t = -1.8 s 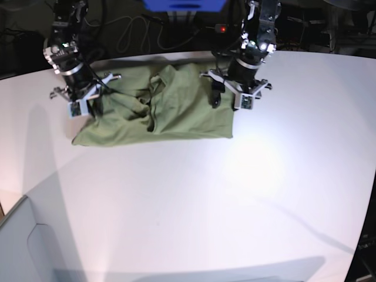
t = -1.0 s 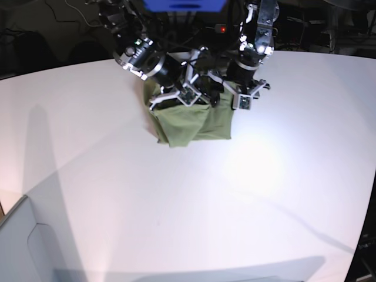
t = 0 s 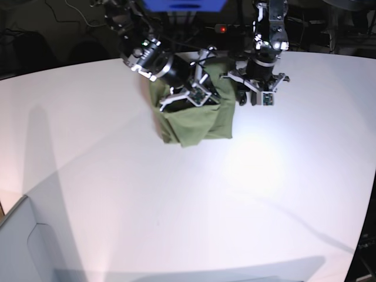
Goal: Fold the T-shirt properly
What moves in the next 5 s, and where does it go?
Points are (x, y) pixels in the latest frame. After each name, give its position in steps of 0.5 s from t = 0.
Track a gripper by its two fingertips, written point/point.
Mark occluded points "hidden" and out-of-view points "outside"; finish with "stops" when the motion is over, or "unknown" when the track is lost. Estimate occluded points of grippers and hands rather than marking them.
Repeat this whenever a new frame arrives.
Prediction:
robot's left gripper: (260, 100)/(250, 100) (261, 98)/(251, 98) (302, 102)/(287, 104) (318, 103)/(304, 106) (322, 101)/(308, 104) (324, 100)/(310, 104) (325, 99)/(310, 102) (324, 98)/(310, 102) (330, 103)/(316, 107) (327, 97)/(313, 100) (275, 90)/(257, 94)
robot's right gripper: (203, 107)/(201, 108) (202, 102)/(193, 109) (180, 107)/(155, 123) (205, 65)/(185, 81) (194, 91)/(170, 108) (189, 101)/(166, 114) (229, 134)/(207, 149) (218, 126)/(195, 140) (221, 78)/(201, 96) (238, 81)/(219, 101) (177, 105)/(152, 118)

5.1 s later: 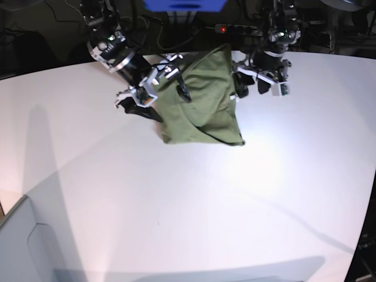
olive green T-shirt: (199, 100) (199, 100) (199, 100) (199, 100) (198, 100) (197, 100) (169, 98) (148, 101) (146, 106) (152, 102) (155, 99)
robot's left gripper: (267, 90)/(249, 93) (249, 93)/(231, 96) (249, 101)/(230, 103) (261, 101)/(243, 103) (248, 99)/(230, 100) (238, 97)/(236, 97) (207, 133)/(205, 132) (163, 137)/(162, 134) (160, 155)/(160, 133) (184, 201)/(167, 170) (303, 167)/(274, 155)
robot's right gripper: (171, 107)/(146, 120) (162, 105)/(136, 115) (158, 105)/(132, 115) (155, 104)/(130, 115) (155, 104)/(130, 115) (136, 109)/(111, 118) (91, 103)/(66, 105) (72, 91)/(48, 88) (72, 91)/(48, 87) (96, 93)/(69, 94) (108, 77)/(108, 77)

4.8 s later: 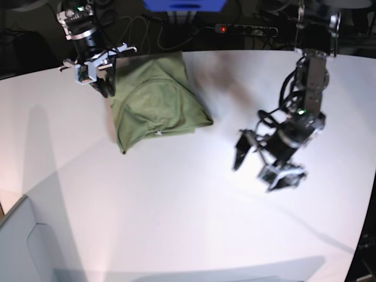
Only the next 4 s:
robot's left gripper: (277, 188)/(247, 171) (317, 153)/(289, 144) (320, 136)/(292, 128) (344, 116)/(316, 111) (326, 74)/(322, 74) (298, 13)/(298, 13) outside outside outside
robot's right gripper: (100, 83)/(97, 84) (111, 72)/(110, 72) (151, 72)/(151, 72) (166, 71)/(166, 71) (111, 50)/(111, 50) (134, 1)/(133, 1) outside outside outside

